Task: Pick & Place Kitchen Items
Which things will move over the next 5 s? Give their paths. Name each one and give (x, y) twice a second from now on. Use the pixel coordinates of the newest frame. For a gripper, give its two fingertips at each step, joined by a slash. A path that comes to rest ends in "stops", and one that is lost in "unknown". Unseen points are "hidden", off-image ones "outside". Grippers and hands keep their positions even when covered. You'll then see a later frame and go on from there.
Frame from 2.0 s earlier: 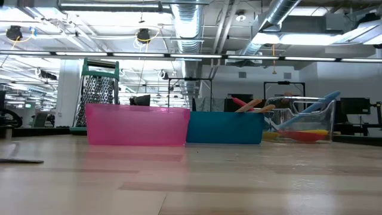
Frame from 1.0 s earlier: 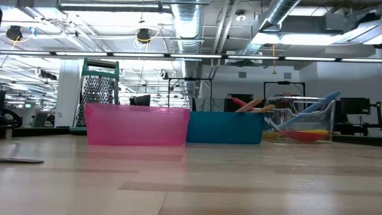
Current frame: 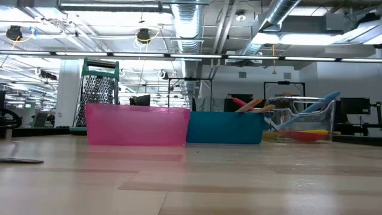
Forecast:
wooden-handled knife: hidden hidden hidden (116, 32) (124, 46) (132, 60) (133, 72) (130, 95) (129, 106) (135, 129) (137, 138)
robot's left gripper: outside outside outside (118, 10)/(121, 8) (128, 44)/(130, 42) (140, 71)/(142, 68) (129, 68)/(131, 66) (127, 91)/(130, 90) (125, 105)/(129, 103) (127, 104)/(132, 102) (102, 52)/(100, 37)

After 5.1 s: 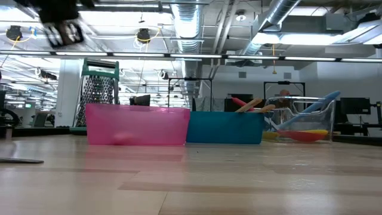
robot's left gripper: (76, 15)/outside outside outside outside outside outside outside outside (96, 11)/outside (68, 63)/(46, 42) outside
robot's right gripper: outside outside outside outside outside outside outside (351, 11)/(334, 28) (346, 30)/(334, 41) stops

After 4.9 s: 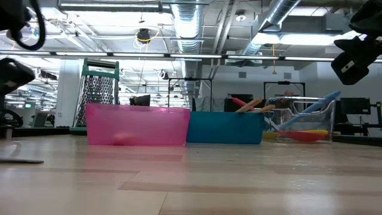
silver butter knife: (12, 161) (12, 160) (13, 155) (13, 150) (19, 146) (19, 145) (17, 148) (20, 156) (22, 161) stops
robot's left gripper: outside outside outside outside outside outside outside (38, 56)/(38, 56) outside outside outside

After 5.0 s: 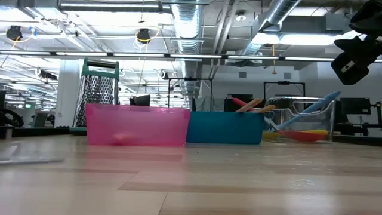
silver butter knife: (20, 161) (21, 160) (22, 160) (22, 160) (21, 159) (23, 164) (27, 160) (33, 149) (39, 149) (39, 150) hidden

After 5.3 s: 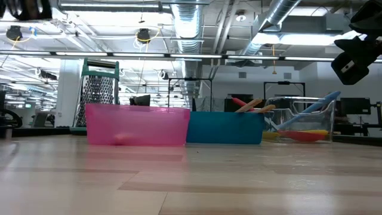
silver butter knife: hidden hidden hidden hidden hidden (146, 90) (142, 100) (135, 116) (134, 134) hidden hidden
robot's left gripper: outside outside outside outside outside (149, 63)/(150, 62) (129, 111)/(129, 111) (127, 115)/(127, 115) (127, 115)/(131, 111) (133, 66)/(137, 56) outside

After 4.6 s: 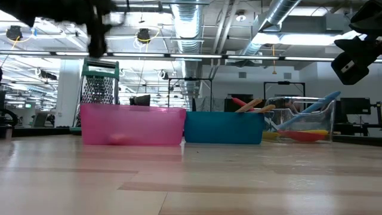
robot's left gripper: (135, 33)/(136, 24) outside outside outside outside (77, 17)/(76, 17) (85, 23)/(85, 23) stops

